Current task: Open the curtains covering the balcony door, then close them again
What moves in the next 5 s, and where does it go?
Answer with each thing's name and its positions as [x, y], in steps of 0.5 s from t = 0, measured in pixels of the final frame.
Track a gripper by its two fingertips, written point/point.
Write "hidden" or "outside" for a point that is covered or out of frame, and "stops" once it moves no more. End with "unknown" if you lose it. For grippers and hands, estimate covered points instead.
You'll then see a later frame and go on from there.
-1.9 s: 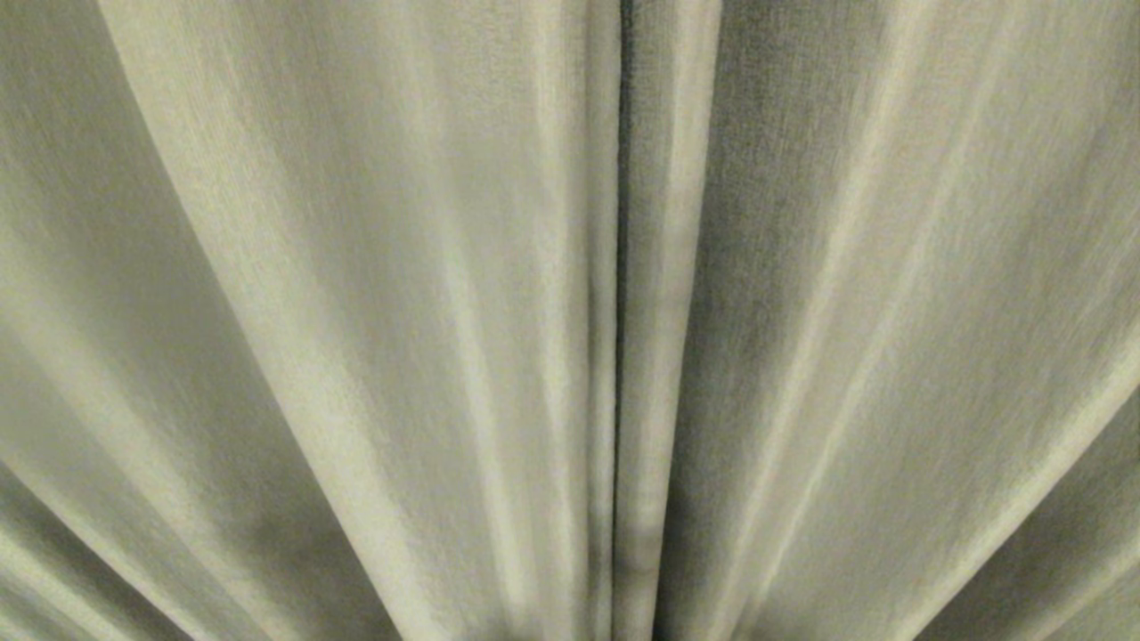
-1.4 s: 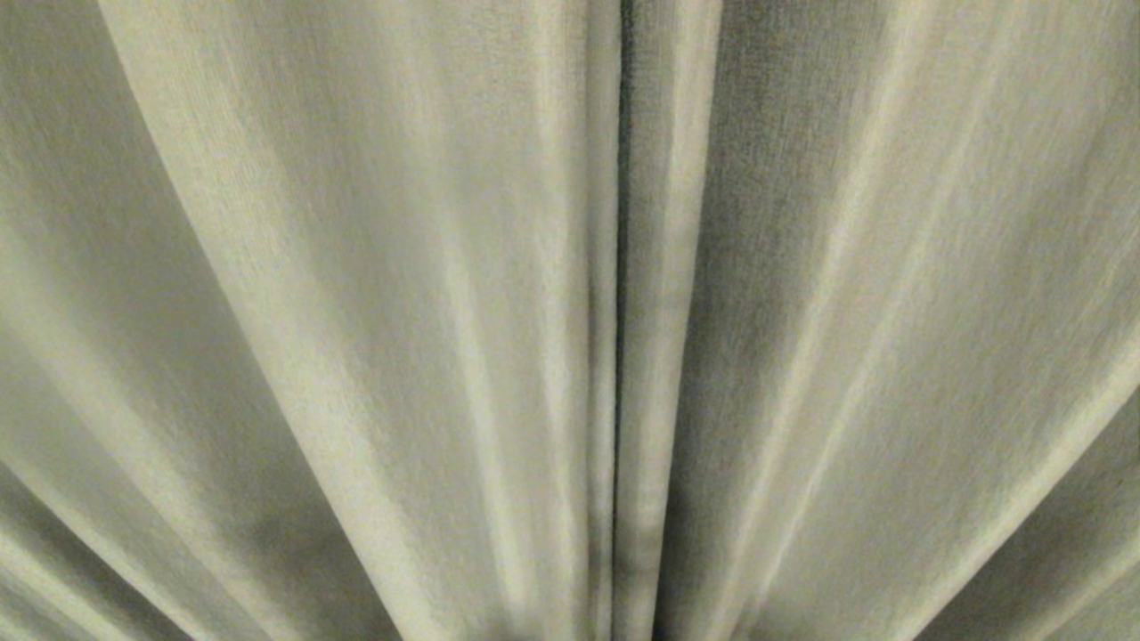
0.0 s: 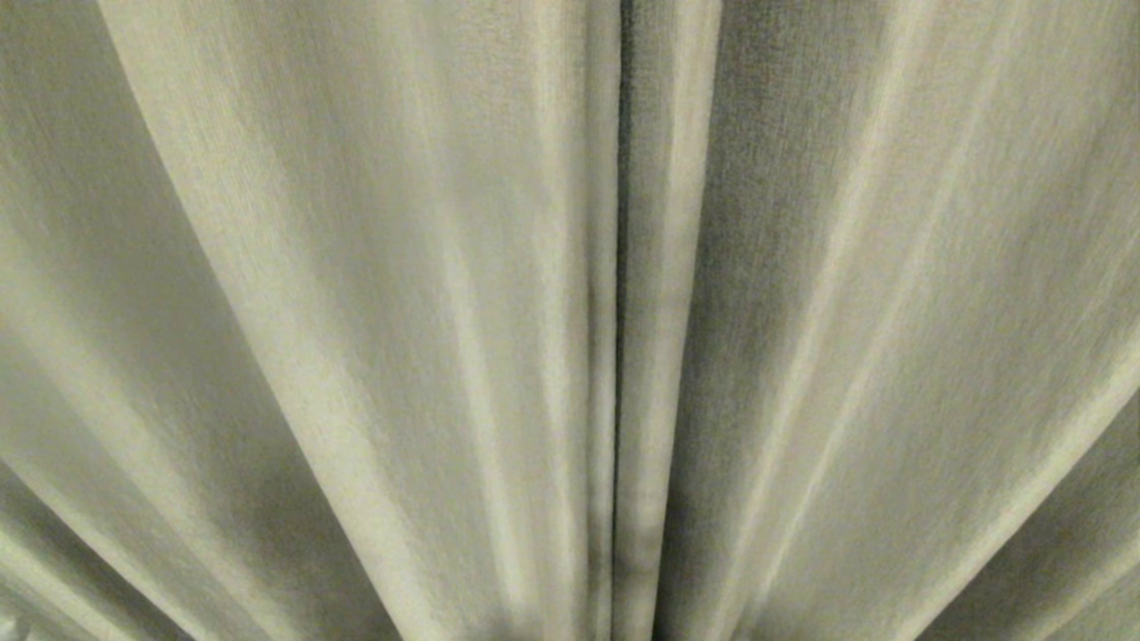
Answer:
left gripper: outside outside [66, 456]/[59, 493] [155, 308]/[160, 341] [229, 160]/[250, 182] [278, 40]/[316, 45] [268, 0]/[314, 10] [230, 0]/[278, 24] [270, 0]/[325, 9] [314, 0]/[366, 0] [338, 0]/[383, 0]

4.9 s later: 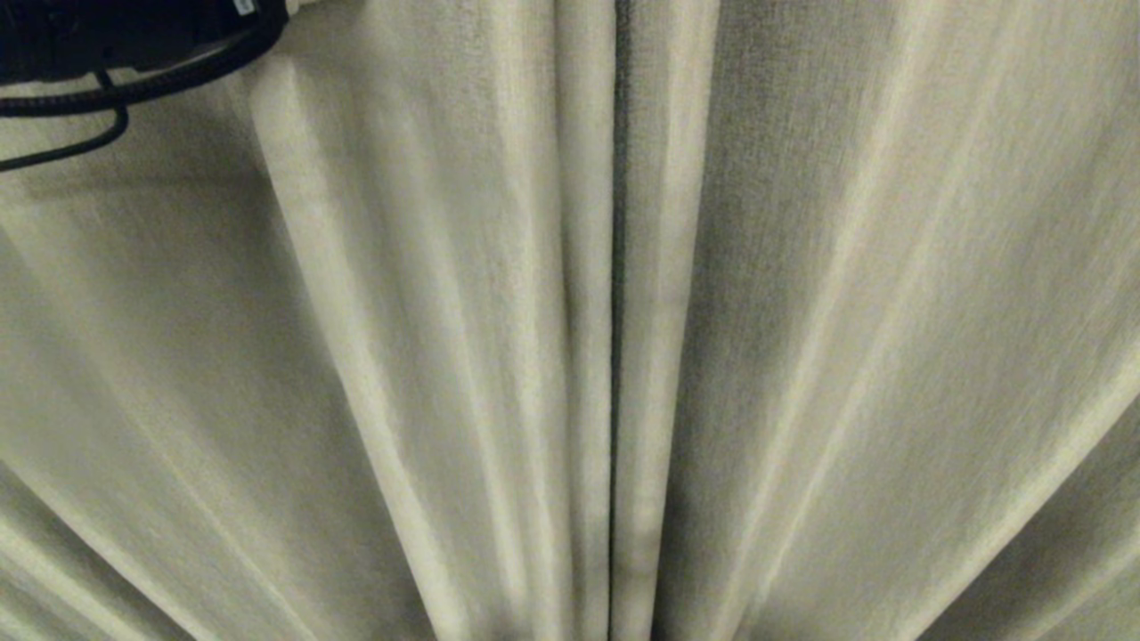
heavy beige curtain: [310, 320] [301, 320] [268, 322] [200, 333] [154, 344] [124, 352] [110, 362] [109, 374] [111, 384] [118, 399] [117, 437]
heavy beige curtain: [878, 320] [870, 320] [846, 318] [832, 317] [833, 317] [838, 318] [859, 324] [895, 333] [941, 349] [998, 397] [1037, 466]

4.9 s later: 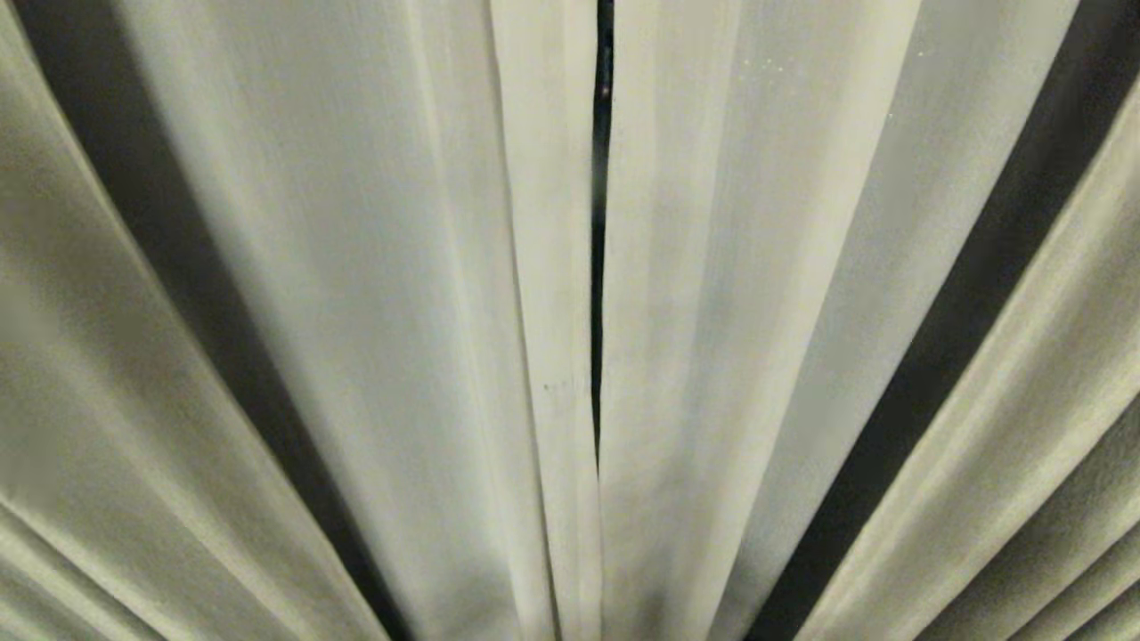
heavy beige curtain: [118, 427] [114, 465] [110, 502] [92, 523] [78, 548] [71, 568] [62, 584] [53, 593] [46, 597] [36, 609] [37, 607]
heavy beige curtain: [1035, 456] [1043, 495] [1051, 534] [1070, 561] [1088, 591] [1101, 607] [1111, 619] [1118, 627] [1130, 634] hidden hidden

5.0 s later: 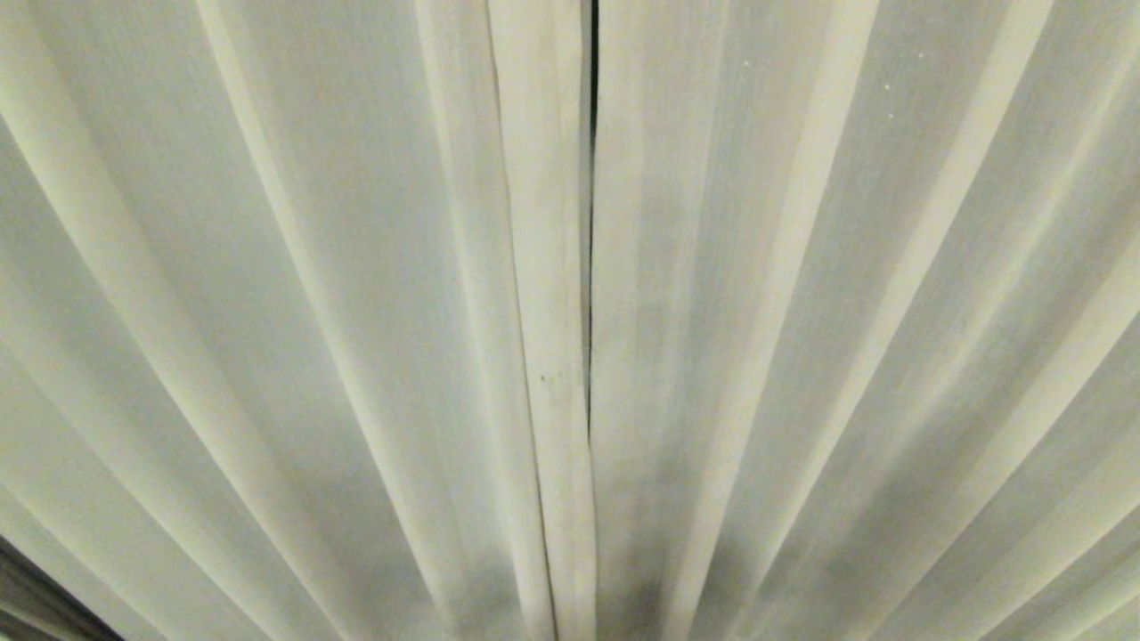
left gripper: outside outside outside outside outside [119, 579]/[125, 603] [228, 425]/[235, 459] [324, 313]/[355, 374] [410, 210]/[464, 285] [461, 164]/[525, 217] [484, 120]/[565, 157]

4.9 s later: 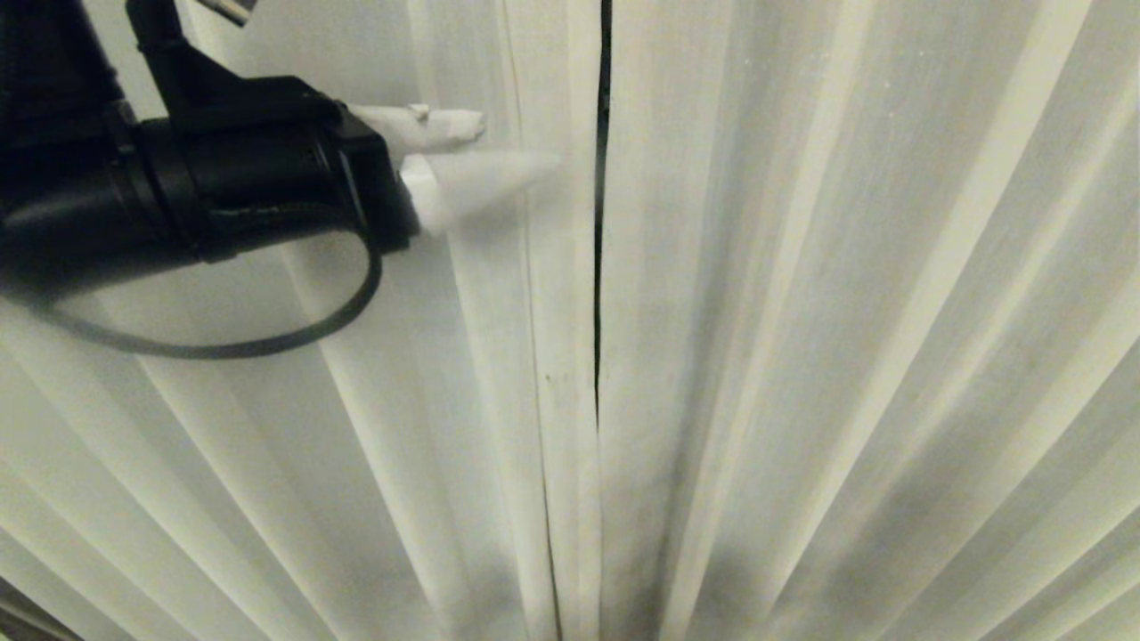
sheer white curtain: [299, 319] [304, 319] [301, 319] [299, 320] [299, 320] [296, 320] [296, 320] [294, 322] [282, 325] [258, 330] [242, 333]
left gripper: [484, 125]/[563, 162] [479, 92]/[574, 132] [464, 78]/[563, 117] [483, 68]/[570, 92] [512, 71]/[578, 87] [537, 71]/[579, 80] [558, 73]/[578, 77] [541, 72]/[553, 77] [489, 65]/[501, 70] [426, 38]/[438, 43] [386, 34]/[398, 39]

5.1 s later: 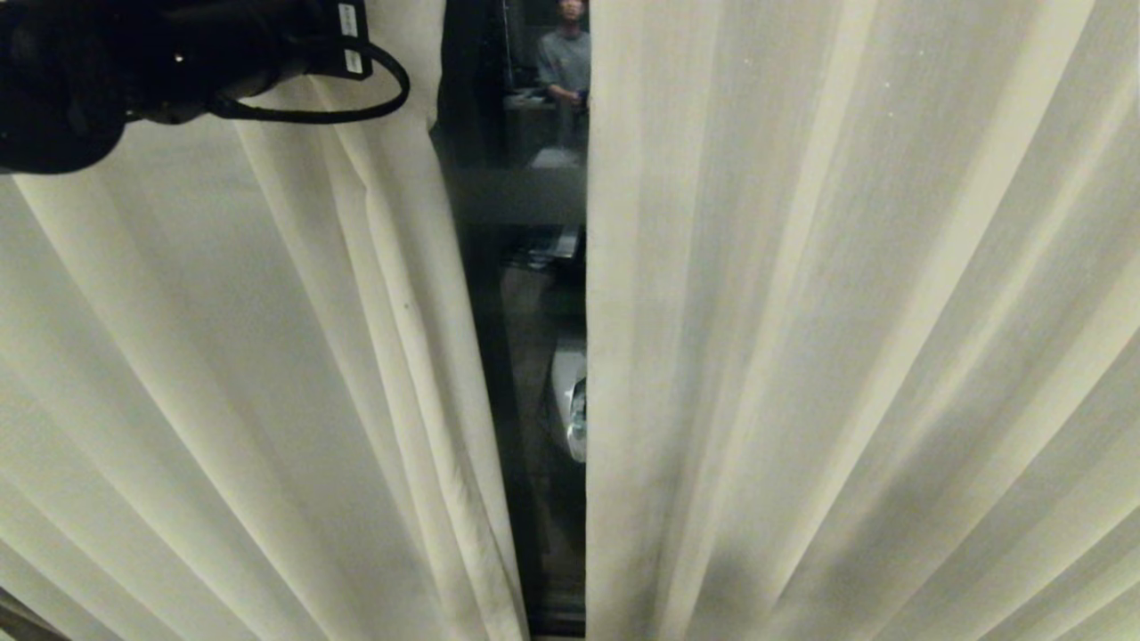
heavy beige curtain: [27, 620] [27, 620] [27, 620] [27, 620] [27, 620] [33, 615] [42, 606] [53, 595] [64, 582] [72, 568] [80, 556]
sheer white curtain: [864, 320] [866, 320] [865, 320] [863, 320] [862, 320] [885, 325] [919, 335] [963, 353] [1000, 394] [1032, 452] [1053, 495]
left gripper: [381, 34]/[394, 39] [373, 41]/[385, 46] [357, 43]/[369, 48] [341, 44]/[353, 50] [324, 46]/[337, 52] [315, 48]/[327, 53] [312, 48]/[324, 53] [312, 48]/[324, 53] [310, 51]/[322, 56] [310, 56]/[322, 62] [313, 61]/[326, 66]

